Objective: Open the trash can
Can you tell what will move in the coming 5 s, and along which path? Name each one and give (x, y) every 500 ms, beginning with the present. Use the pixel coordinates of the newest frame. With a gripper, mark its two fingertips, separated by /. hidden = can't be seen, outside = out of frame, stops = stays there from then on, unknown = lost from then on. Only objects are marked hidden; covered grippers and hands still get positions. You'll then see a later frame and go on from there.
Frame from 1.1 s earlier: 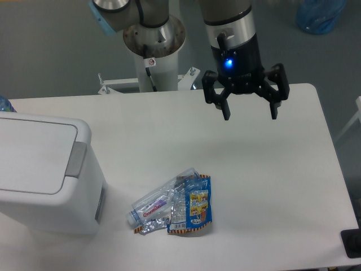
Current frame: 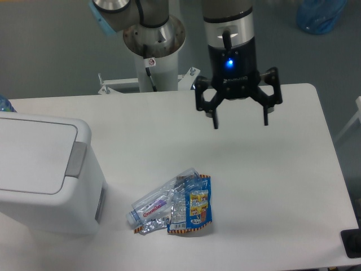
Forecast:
white trash can lid: (33, 155) (33, 155) (33, 155) (33, 155) (33, 155) (33, 155) (33, 155) (33, 155) (33, 155) (33, 155) (13, 118)
gripper: (263, 125)/(217, 127) (217, 140)/(171, 143) (172, 158)/(127, 159) (135, 162)/(89, 159) (129, 162)/(83, 159) (130, 163)/(84, 160) (130, 163)/(85, 160) (129, 164)/(84, 160) (126, 165)/(82, 162) stops

